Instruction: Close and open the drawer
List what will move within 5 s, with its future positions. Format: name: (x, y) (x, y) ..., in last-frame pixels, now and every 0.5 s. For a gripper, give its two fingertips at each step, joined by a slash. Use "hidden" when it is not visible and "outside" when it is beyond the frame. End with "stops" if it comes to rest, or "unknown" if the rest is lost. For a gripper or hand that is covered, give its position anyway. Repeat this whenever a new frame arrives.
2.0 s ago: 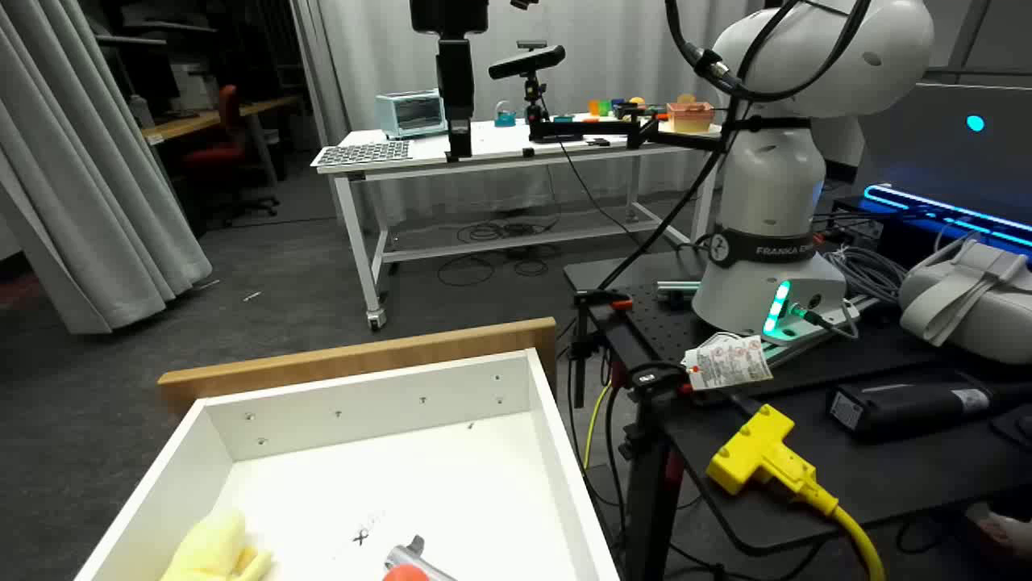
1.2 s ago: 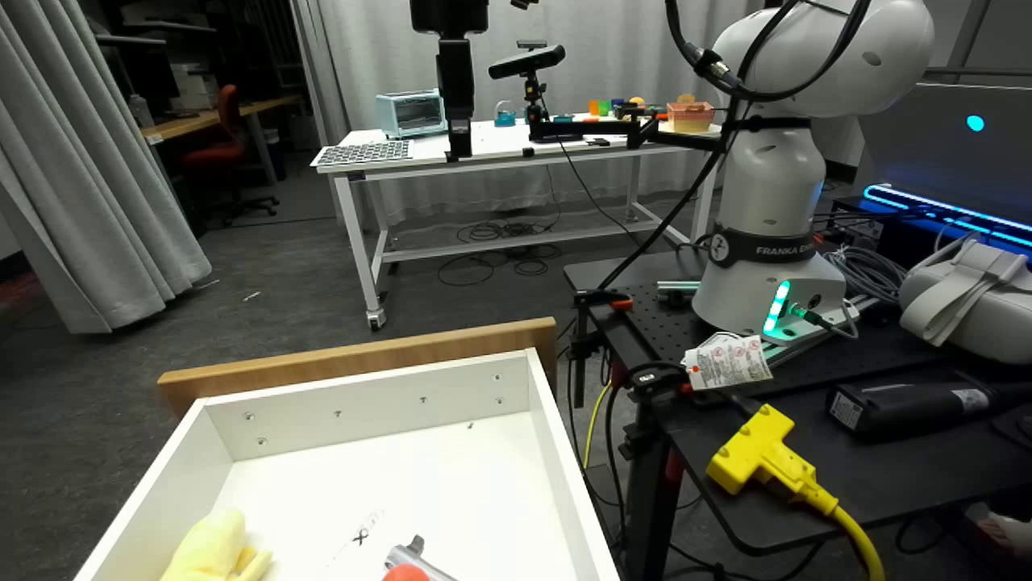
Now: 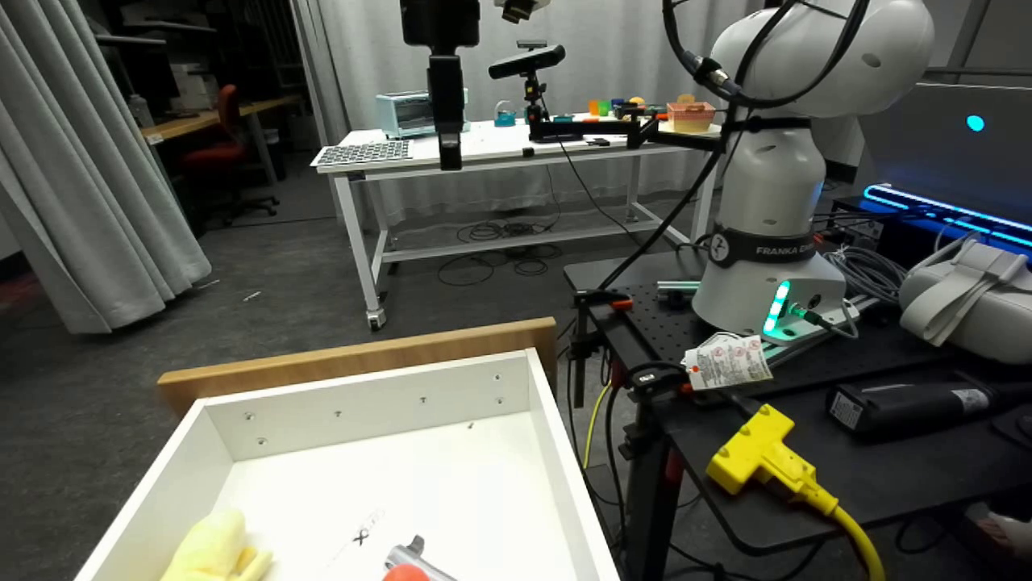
white drawer with wooden front: (364, 468) (364, 468) (364, 468) (364, 468) (364, 468) (364, 468) (364, 468) (364, 468) (364, 469) (364, 486) (364, 505)
gripper: (447, 153)/(450, 169) (425, 196)/(425, 218) (420, 204)/(420, 226) (416, 223)/(415, 247) (382, 249)/(375, 277) (355, 273)/(346, 305) (350, 279)/(340, 312) (354, 292)/(345, 326) (345, 321)/(335, 358) (335, 355)/(330, 374) (339, 401)/(339, 402)

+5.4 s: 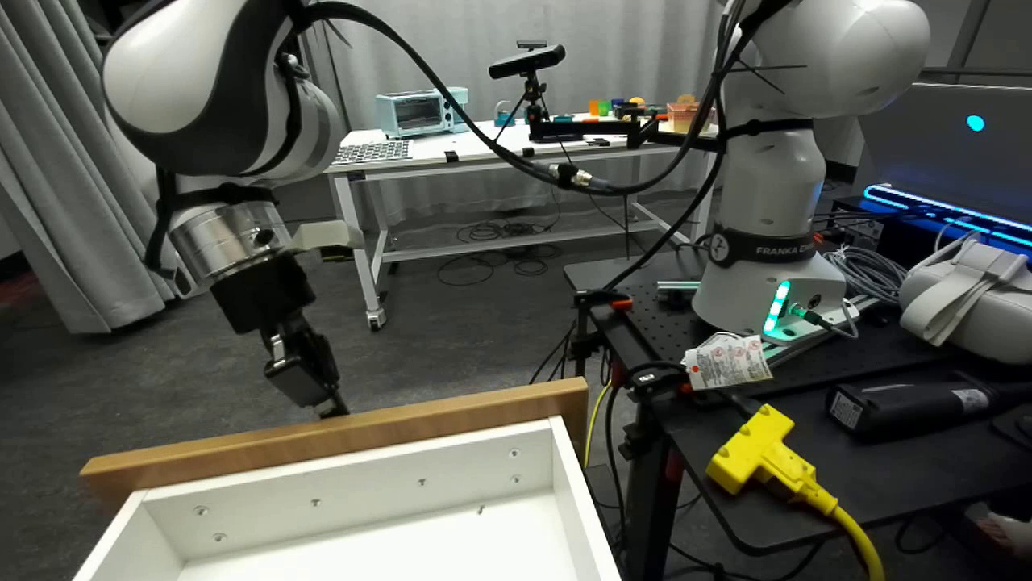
white drawer with wooden front: (364, 520) (414, 541) (516, 563) (637, 575) hidden hidden hidden hidden hidden hidden hidden
gripper: (346, 427)/(346, 427) (333, 494)/(333, 494) outside outside outside outside outside (242, 565)/(242, 565) (271, 468)/(271, 468) (294, 435)/(308, 454) (281, 406)/(308, 438)

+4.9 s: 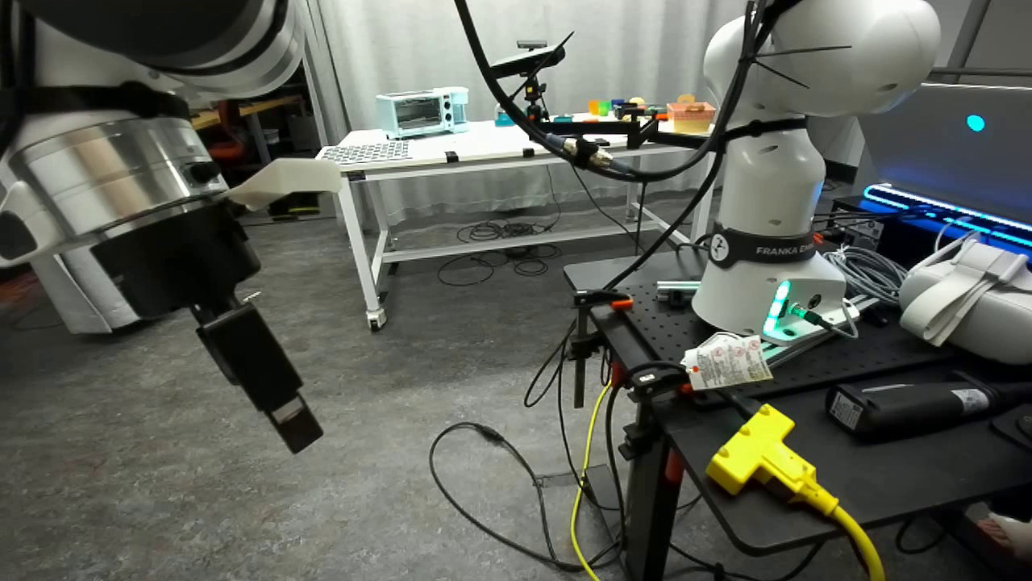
gripper: (281, 408)/(308, 439) (285, 403)/(312, 434) (286, 404)/(313, 436) (285, 443)/(315, 481) (267, 537)/outside outside outside outside outside outside outside

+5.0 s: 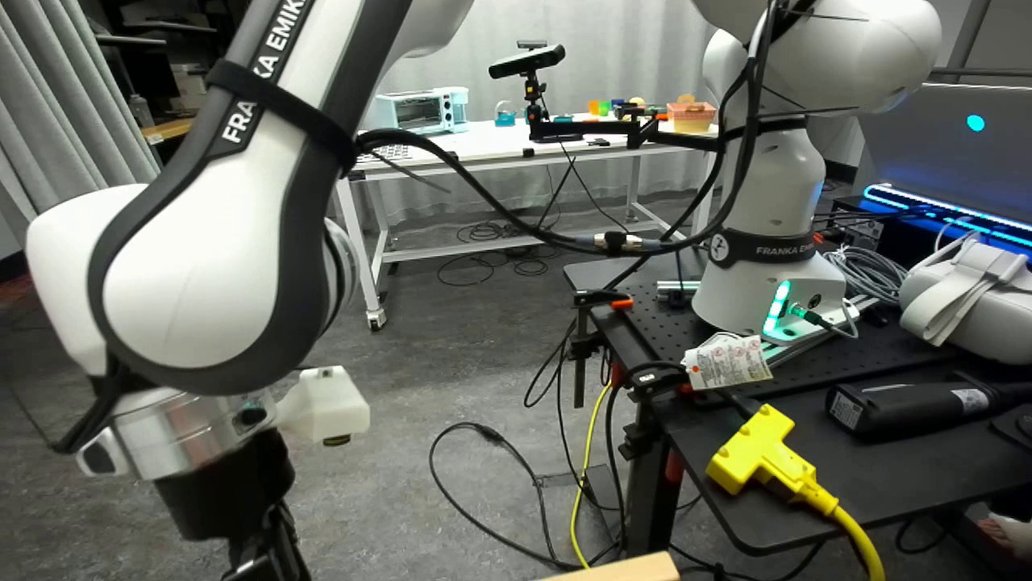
white drawer with wooden front: (621, 571) (457, 553) (419, 549) (419, 549) (419, 549) (397, 543) (370, 524) (364, 510) stops
gripper: outside (292, 484)/(299, 540) (241, 425)/(256, 478) (231, 491)/(272, 545) outside outside (276, 491)/(277, 491) (257, 394)/(258, 395) (221, 345)/(222, 346) (202, 366)/(202, 366) (177, 386)/(177, 387)

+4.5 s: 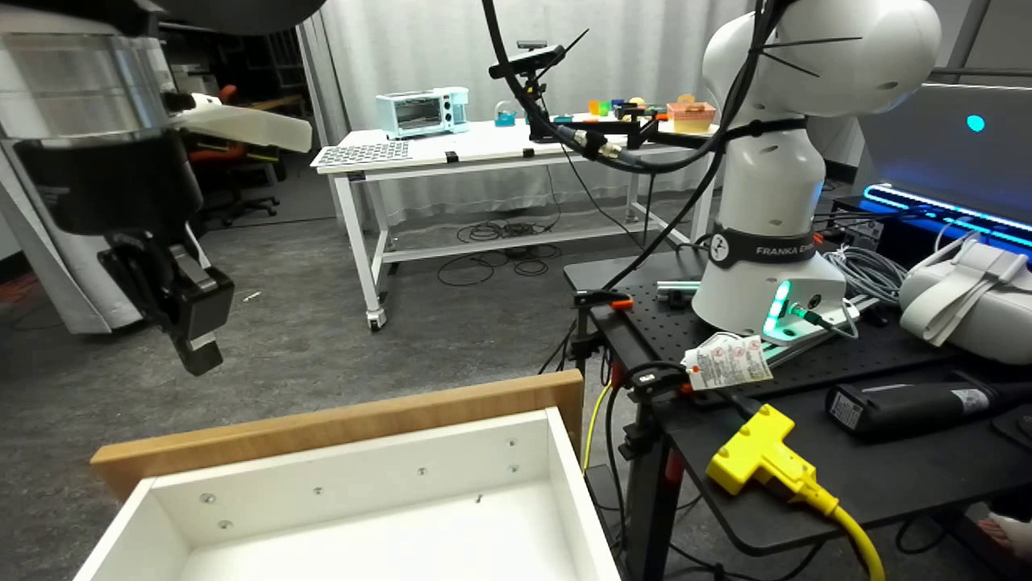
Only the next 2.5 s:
gripper: (204, 364)/(205, 364) (178, 385)/(178, 386) (157, 390)/(184, 406) (136, 383)/(198, 418) (129, 392)/(191, 429) (136, 388)/(198, 425)

